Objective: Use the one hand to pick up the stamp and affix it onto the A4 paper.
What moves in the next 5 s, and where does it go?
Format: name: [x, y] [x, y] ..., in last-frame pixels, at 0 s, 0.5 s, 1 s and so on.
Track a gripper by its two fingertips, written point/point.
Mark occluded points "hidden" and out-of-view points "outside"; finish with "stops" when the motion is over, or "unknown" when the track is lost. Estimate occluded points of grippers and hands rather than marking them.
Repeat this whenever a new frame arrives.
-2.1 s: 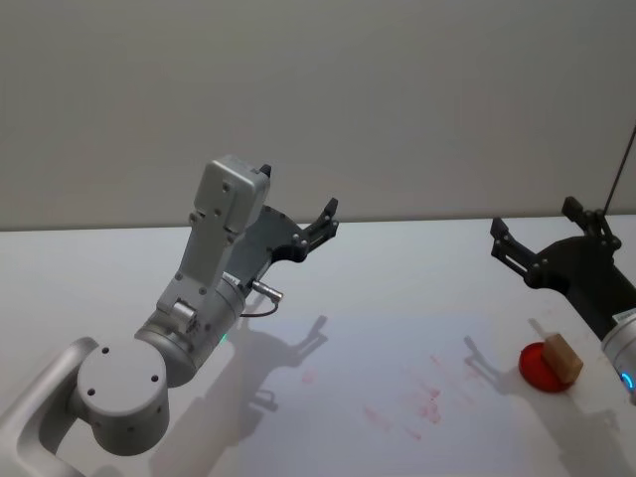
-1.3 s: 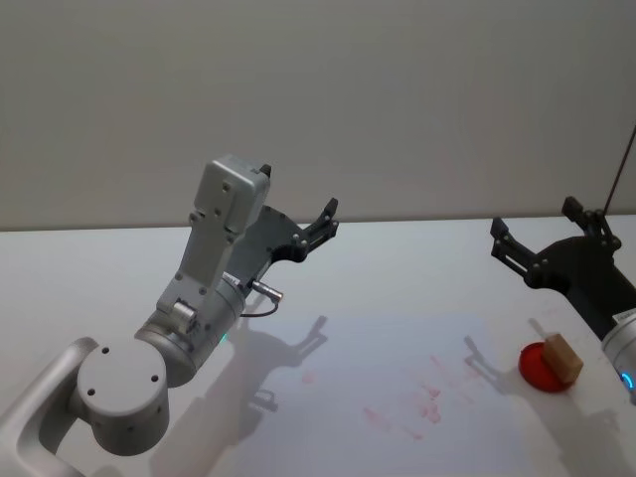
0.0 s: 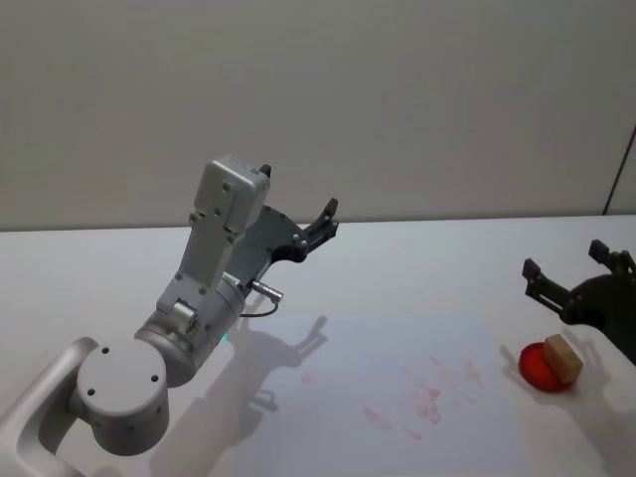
robot's right gripper: [528, 271]/[590, 251] [535, 297]/[596, 276] [541, 323]/[601, 301] [547, 336]/[606, 313] [542, 348]/[600, 324] [538, 354]/[596, 330] [530, 359]/[587, 335] [525, 362]/[582, 338] [530, 360]/[575, 341] [548, 356]/[566, 348] [551, 347]/[564, 342]

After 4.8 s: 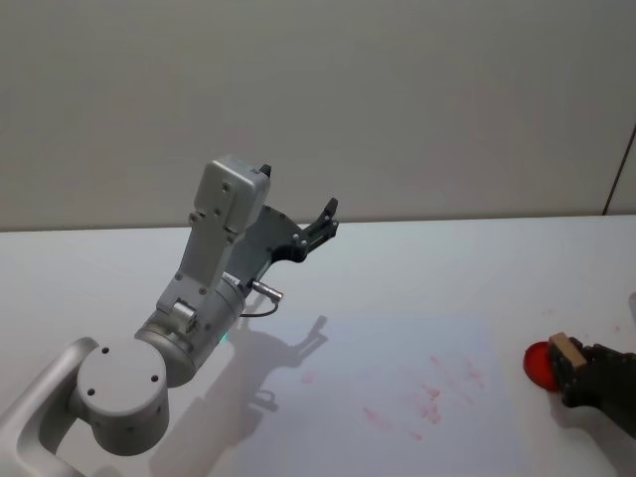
wooden block stamp: [566, 357] [547, 334] [503, 332] [475, 329] [470, 323] [467, 325] [467, 329] [469, 330] [471, 330] [472, 320] [481, 297]
robot's right gripper: [553, 354]/[566, 349] [534, 331]/[547, 326] [482, 325]/[495, 318] [462, 327]/[475, 321] [457, 319]/[470, 313] [455, 321]/[468, 316] [455, 325]/[468, 320] [457, 329]/[469, 323] [460, 329]/[472, 324] [459, 317]/[472, 312] [467, 290]/[480, 286]

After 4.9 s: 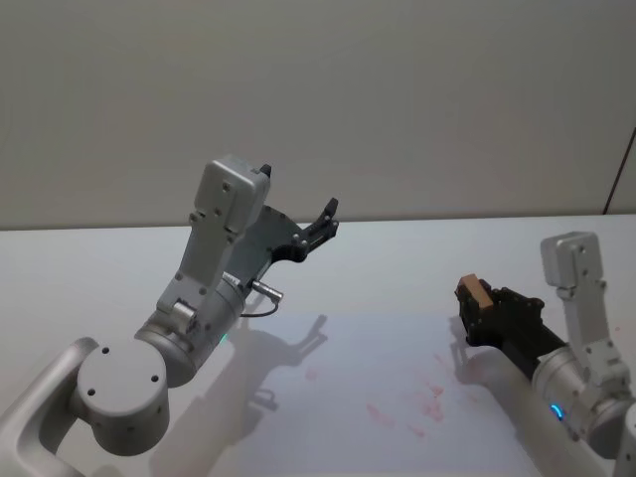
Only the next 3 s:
wooden block stamp: [475, 298] [503, 294] [543, 312] [561, 330] [569, 344] [564, 351] [559, 358]
robot's right gripper: [462, 294]/[476, 290] [491, 290]/[505, 286] [529, 308]/[543, 304] [553, 325]/[566, 320] [560, 345]/[573, 339] [553, 352]/[566, 346] [535, 350]/[565, 337]

